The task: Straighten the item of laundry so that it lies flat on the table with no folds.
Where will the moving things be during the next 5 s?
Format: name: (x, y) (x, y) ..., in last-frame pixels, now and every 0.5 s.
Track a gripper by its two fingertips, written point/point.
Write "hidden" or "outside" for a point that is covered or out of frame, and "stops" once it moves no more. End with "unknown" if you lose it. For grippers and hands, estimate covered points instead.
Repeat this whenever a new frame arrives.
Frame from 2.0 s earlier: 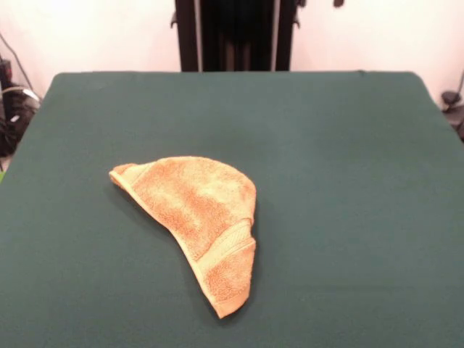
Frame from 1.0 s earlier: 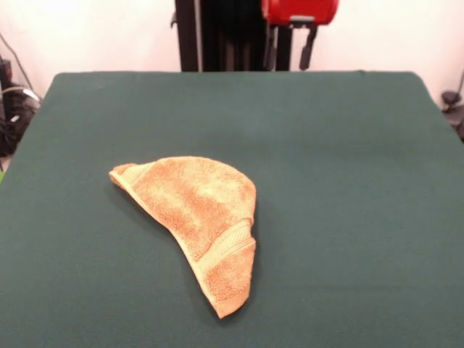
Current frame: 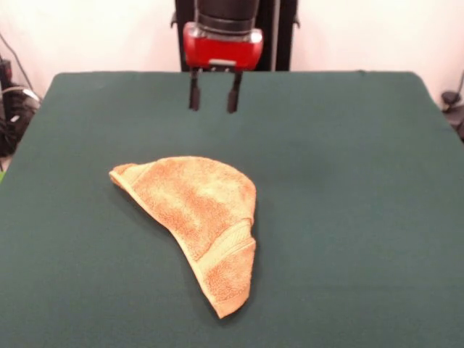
orange towel: (203, 219) (203, 219) (203, 219) (203, 219) (202, 222) (203, 221) (209, 218) (218, 212) (218, 212) (221, 212) (236, 210)
gripper: (228, 112)/(200, 110) (196, 139)/(167, 137) (166, 164)/(135, 164) (154, 186)/(124, 187) (158, 219)/(131, 222) (157, 216)/(132, 222) (180, 200)/(159, 207) (189, 195)/(169, 203) (190, 195)/(169, 203) (194, 197)/(173, 205) (211, 194)/(191, 203)

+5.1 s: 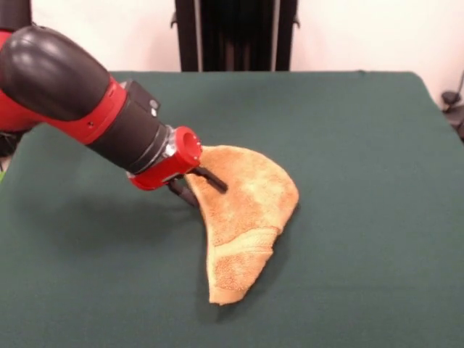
orange towel: (240, 209) (269, 205) (281, 199) (286, 194) (287, 193) (288, 191) (288, 184) (294, 165) (307, 169) (302, 164) (292, 156)
gripper: (220, 193)/(200, 202) (257, 183)/(239, 193) (286, 168)/(269, 179) (301, 158)/(283, 170) (307, 158)/(291, 168) (300, 166)/(300, 166) (304, 148)/(303, 148) (327, 116)/(326, 116) (342, 139)/(342, 139) (324, 137)/(323, 137) (302, 112)/(302, 112)

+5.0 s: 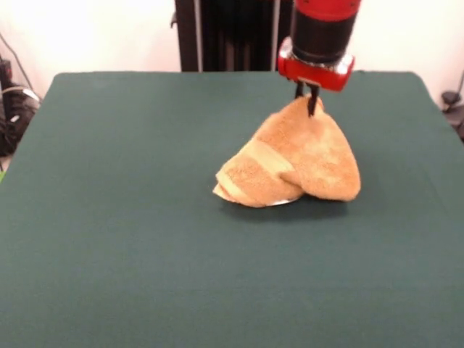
orange towel: (296, 159) (268, 115) (254, 80) (247, 67) (245, 62) (242, 61) (241, 61) (224, 42) (195, 36) (176, 63) (149, 106)
gripper: (306, 119)/(305, 119) (286, 64)/(285, 64) (268, 30)/(268, 30) (271, 6)/(271, 6) (263, 6)/(263, 6) (260, 8)/(259, 8) outside outside outside outside outside

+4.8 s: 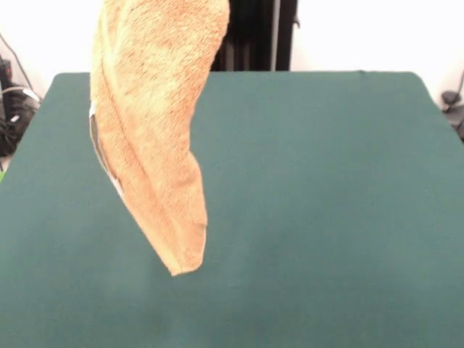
orange towel: (152, 102) (140, 116) (166, 157) (183, 181) (189, 189) (204, 188) (244, 185) (285, 166) (311, 189) stops
gripper: outside outside (181, 65)/(180, 64) (210, 101)/(209, 101) (217, 112)/(217, 112) (237, 111)/(237, 111) (278, 92)/(278, 92) (328, 81)/(328, 81) (364, 81)/(336, 78) (363, 82)/(336, 78) (360, 83)/(331, 79)

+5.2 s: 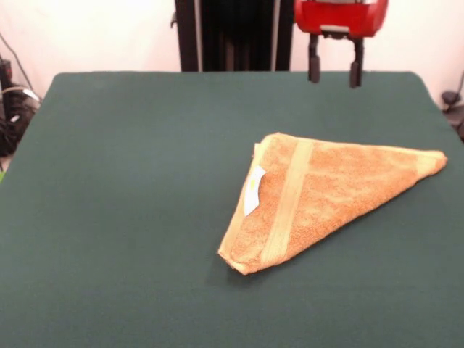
gripper: (352, 86)/(322, 82) (300, 96)/(270, 91) (227, 117)/(198, 111) (210, 144)/(181, 138) (205, 155)/(176, 150) (177, 161)/(151, 157) (154, 174)/(127, 171) (172, 179)/(143, 177) (200, 157)/(174, 160) (213, 166)/(191, 170) (236, 179)/(212, 183)

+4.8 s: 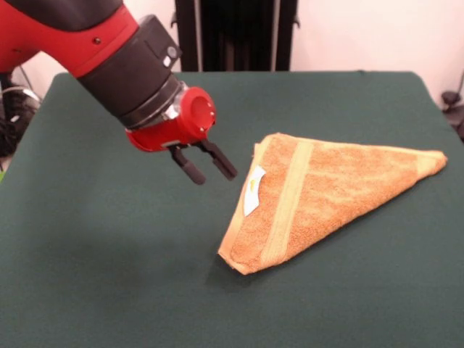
gripper: (225, 175)/(202, 179) (245, 178)/(221, 183) (261, 180)/(237, 186) (268, 195)/(244, 200) (269, 213)/(246, 216) (264, 223)/(241, 226) (242, 213)/(217, 216) (219, 186)/(193, 188) (219, 186)/(194, 188) (224, 190)/(199, 193) (237, 203)/(212, 206)

